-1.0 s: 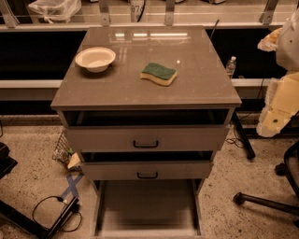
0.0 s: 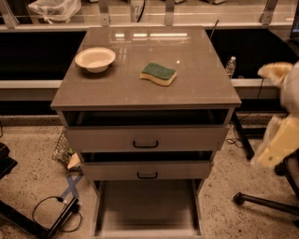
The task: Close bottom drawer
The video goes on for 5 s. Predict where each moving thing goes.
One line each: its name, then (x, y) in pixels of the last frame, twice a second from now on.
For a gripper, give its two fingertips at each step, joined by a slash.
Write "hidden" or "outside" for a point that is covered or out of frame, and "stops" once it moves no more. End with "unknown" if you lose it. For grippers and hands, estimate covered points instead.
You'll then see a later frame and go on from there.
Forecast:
white robot gripper with yellow fingers: (258, 72)/(253, 164) (253, 120)/(240, 201) (249, 134)/(231, 204) (245, 142)/(223, 206) (235, 165)/(211, 220) (231, 187)/(210, 229) (224, 213)/(211, 235) (216, 235)/(213, 237) (212, 236)/(210, 237) (207, 237)/(206, 237) (203, 237)/(202, 237)

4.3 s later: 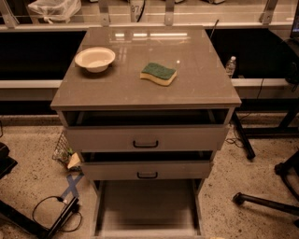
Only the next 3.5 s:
gray drawer with black handle: (147, 211) (147, 211) (147, 211) (147, 210) (148, 204) (148, 199) (148, 193) (148, 189)
white robot gripper with yellow fingers: (209, 237)/(208, 237) (204, 237)/(204, 237) (199, 237)/(199, 237) (193, 237)/(193, 237) (187, 233)/(187, 234) (181, 223)/(181, 226) (176, 213)/(176, 216) (174, 207)/(174, 210)

